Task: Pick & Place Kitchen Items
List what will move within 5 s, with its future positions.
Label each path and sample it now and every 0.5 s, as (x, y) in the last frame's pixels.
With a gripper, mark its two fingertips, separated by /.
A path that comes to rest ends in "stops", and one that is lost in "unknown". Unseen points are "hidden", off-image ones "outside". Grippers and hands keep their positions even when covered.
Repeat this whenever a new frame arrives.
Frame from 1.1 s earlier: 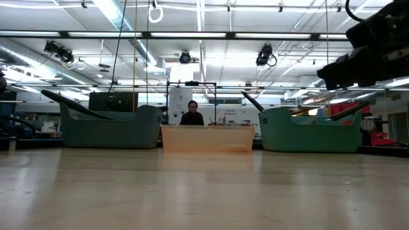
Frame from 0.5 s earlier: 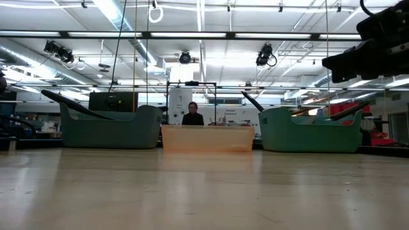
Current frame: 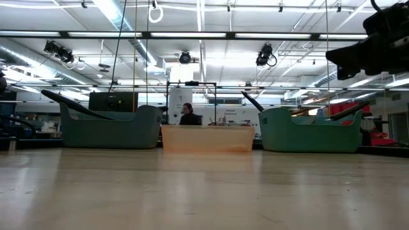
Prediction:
robot's left gripper: outside outside outside outside outside outside (142, 4)/outside (111, 11)/(103, 0) (103, 16)/(94, 6) (105, 39)/(97, 30) (102, 52)/(93, 45)

